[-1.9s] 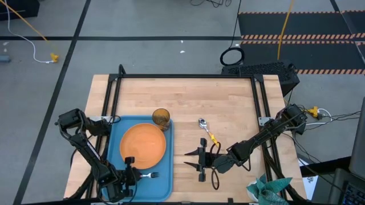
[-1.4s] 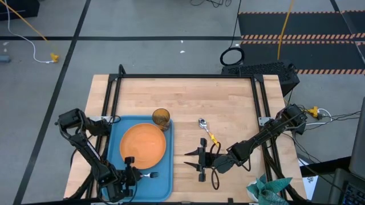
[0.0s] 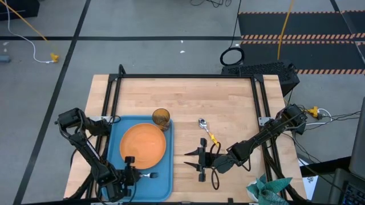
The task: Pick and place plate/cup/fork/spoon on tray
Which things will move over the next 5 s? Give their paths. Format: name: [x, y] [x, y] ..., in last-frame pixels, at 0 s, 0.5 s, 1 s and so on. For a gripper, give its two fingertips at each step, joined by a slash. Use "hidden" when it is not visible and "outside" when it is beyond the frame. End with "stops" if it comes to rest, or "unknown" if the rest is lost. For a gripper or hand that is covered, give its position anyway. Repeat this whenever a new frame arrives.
robot's left gripper: [140, 174]/[140, 178] [140, 175]/[140, 179] [141, 175]/[140, 179] [142, 177]/[141, 182] [148, 171]/[147, 175] [153, 164]/[153, 168] [155, 162]/[155, 167] [156, 163]/[155, 168] [159, 163]/[158, 168] [163, 157]/[162, 161] [165, 151]/[165, 156]
robot's right gripper: [184, 162]/[185, 155] [184, 162]/[185, 155] [184, 162]/[185, 155] [184, 162]/[185, 155] [185, 152]/[187, 146] [201, 142]/[203, 137] [211, 140]/[214, 136] [206, 147]/[208, 145] [200, 148]/[200, 144] [204, 138]/[202, 134] [205, 135]/[201, 131]

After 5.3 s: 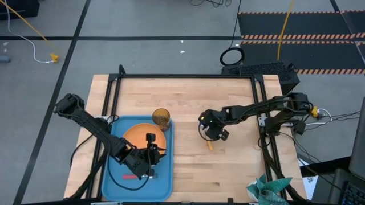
spoon with orange handle: [207, 134] [206, 135] [204, 137] [203, 138] [203, 139] [203, 140] [204, 140] stops
robot's right gripper: [206, 133]/[202, 129] [205, 134]/[200, 131] [203, 138]/[201, 136] [202, 142]/[200, 139] [200, 145]/[198, 141] [203, 143]/[200, 138] [203, 143]/[199, 139] [205, 143]/[201, 139] [204, 141]/[202, 139] [203, 145]/[203, 144] [202, 142]/[202, 140]

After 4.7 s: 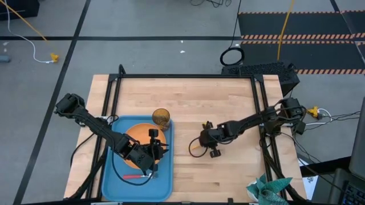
spoon with orange handle: [208, 143] [204, 142] [204, 143] [204, 142] [204, 143] [202, 143] [200, 142] [196, 142] [194, 143] stops
robot's left gripper: [169, 145]/[169, 149] [169, 145]/[169, 149] [169, 145]/[169, 150] [169, 147]/[168, 151] [170, 145]/[169, 149] [170, 144]/[170, 148] [172, 145]/[172, 150] [182, 144]/[182, 154] [185, 140]/[185, 151] [185, 138]/[185, 148] [185, 136]/[186, 145]
robot's right gripper: [203, 144]/[202, 142] [203, 143]/[202, 141] [202, 146]/[202, 140] [204, 145]/[204, 140] [204, 145]/[204, 142] [203, 143]/[203, 143] [200, 142]/[200, 142] [195, 143]/[195, 142] [194, 144]/[194, 143] stops

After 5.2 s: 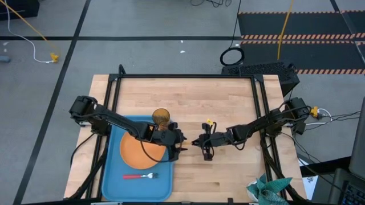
spoon with orange handle: [192, 143] [192, 144] [192, 144] [192, 145] [191, 146] [189, 149] [180, 164] [165, 182] [148, 188] [142, 188] [140, 188]
robot's left gripper: [186, 139]/[186, 148] [186, 139]/[186, 149] [188, 139]/[188, 148] [188, 140]/[188, 147] [187, 143]/[187, 145] [186, 147]/[186, 149] [178, 160]/[178, 163] [163, 177]/[163, 180] [143, 187]/[142, 190] [137, 188]/[137, 191] [135, 188]/[135, 191]
robot's right gripper: [191, 143]/[191, 143] [192, 145]/[192, 144] [191, 145]/[191, 144] [191, 145]/[191, 144] [191, 145]/[191, 144] [190, 148]/[190, 145] [187, 151]/[187, 145] [187, 152]/[187, 146] [189, 157]/[188, 150] stops

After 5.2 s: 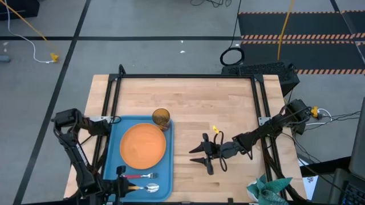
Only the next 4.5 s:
robot's left gripper: [135, 187]/[135, 190] [136, 188]/[136, 191] [135, 187]/[135, 189] [135, 186]/[134, 190] [134, 185]/[134, 189] [136, 184]/[136, 188] [139, 184]/[139, 187] [141, 183]/[141, 187] [144, 183]/[144, 187] [152, 163]/[152, 167]

